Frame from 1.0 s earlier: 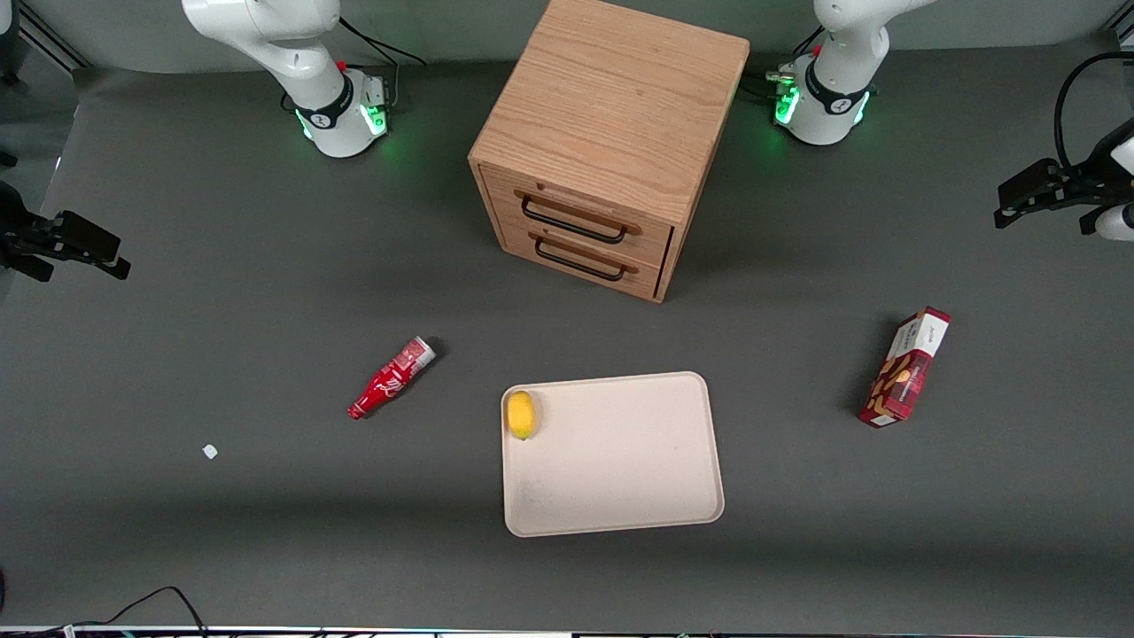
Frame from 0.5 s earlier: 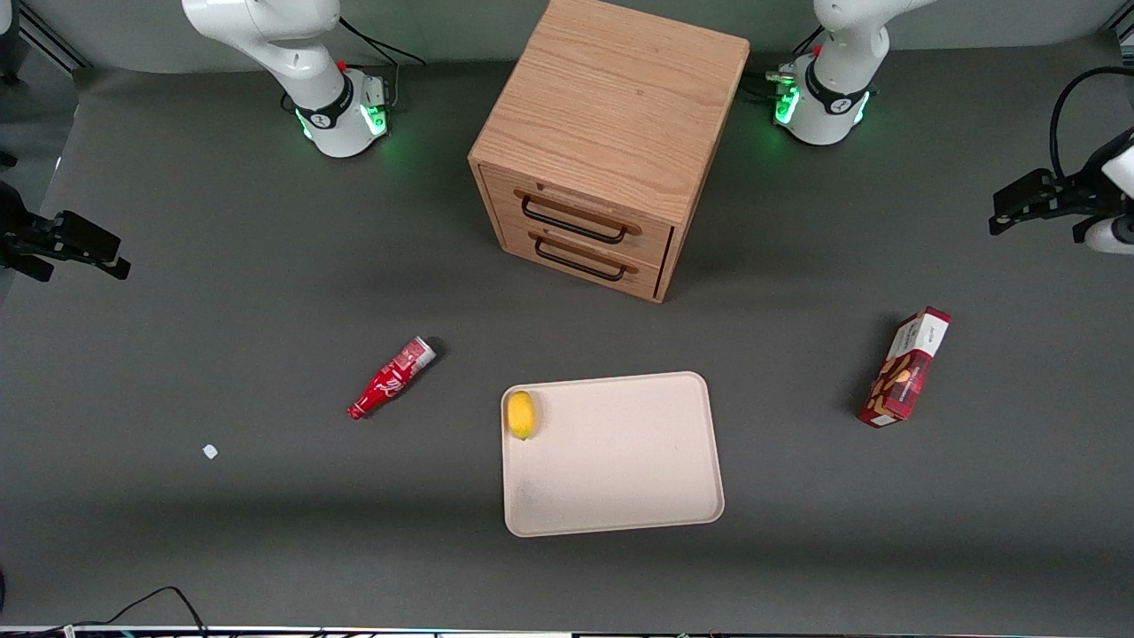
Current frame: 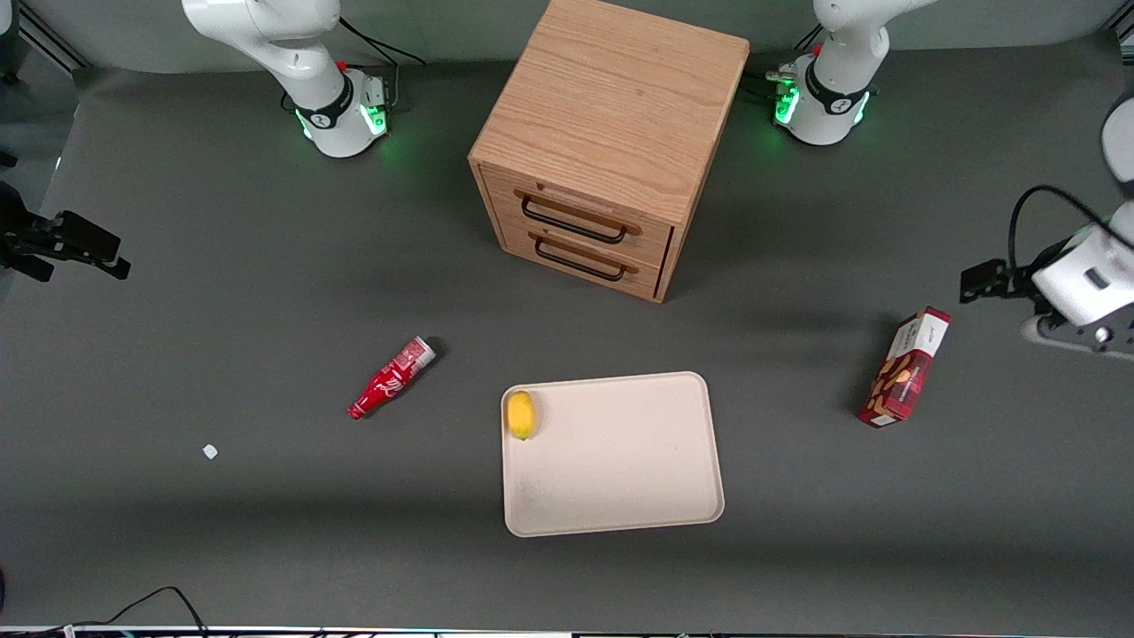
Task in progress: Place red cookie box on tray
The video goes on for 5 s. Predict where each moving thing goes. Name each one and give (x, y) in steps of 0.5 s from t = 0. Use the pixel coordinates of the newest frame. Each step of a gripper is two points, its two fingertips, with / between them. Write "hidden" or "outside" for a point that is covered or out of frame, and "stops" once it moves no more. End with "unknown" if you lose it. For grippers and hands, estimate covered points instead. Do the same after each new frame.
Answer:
red cookie box: (905, 367) (905, 367) (905, 367) (905, 367) (905, 367) (905, 367) (903, 373) (897, 387) (878, 402) (756, 430) (703, 434)
gripper: (962, 300)/(1030, 312) (915, 353)/(974, 369) (902, 361)/(955, 380) (885, 362)/(935, 382) (886, 364)/(932, 383) (898, 372)/(912, 378) (899, 373)/(911, 378) (919, 379)/(930, 382) (879, 411)/(892, 413) (751, 442)/(762, 441) (698, 444)/(708, 444)

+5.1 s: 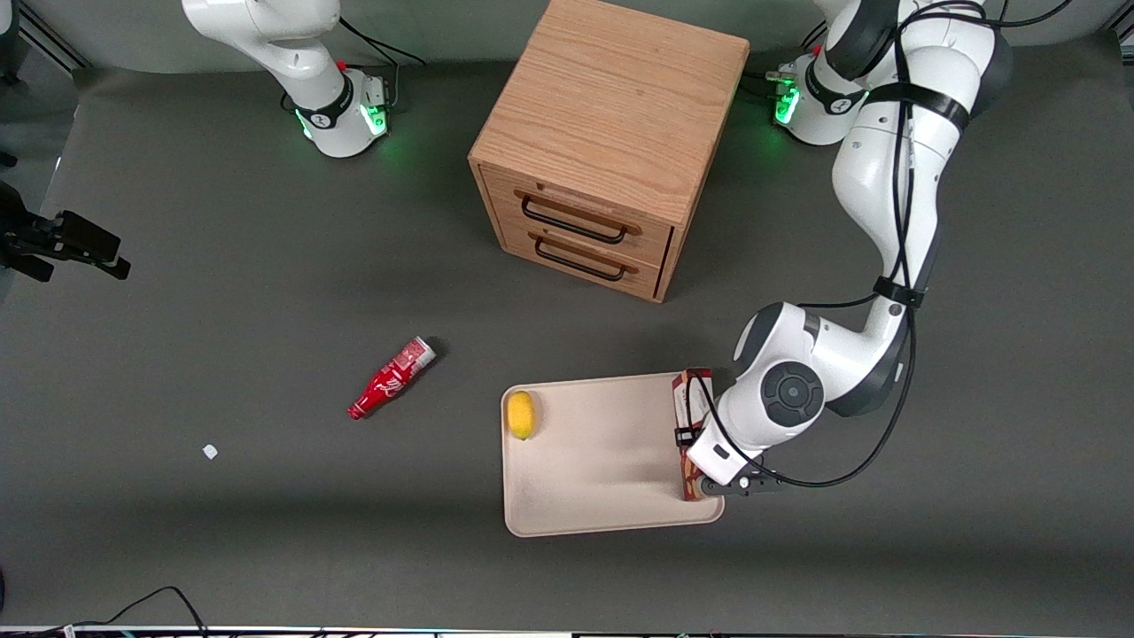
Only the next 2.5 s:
gripper: (697, 444)/(707, 443) (697, 445)/(709, 444) (683, 449)/(733, 444) (806, 430)/(865, 421) (937, 329)/(1006, 320) (968, 269)/(1041, 261)

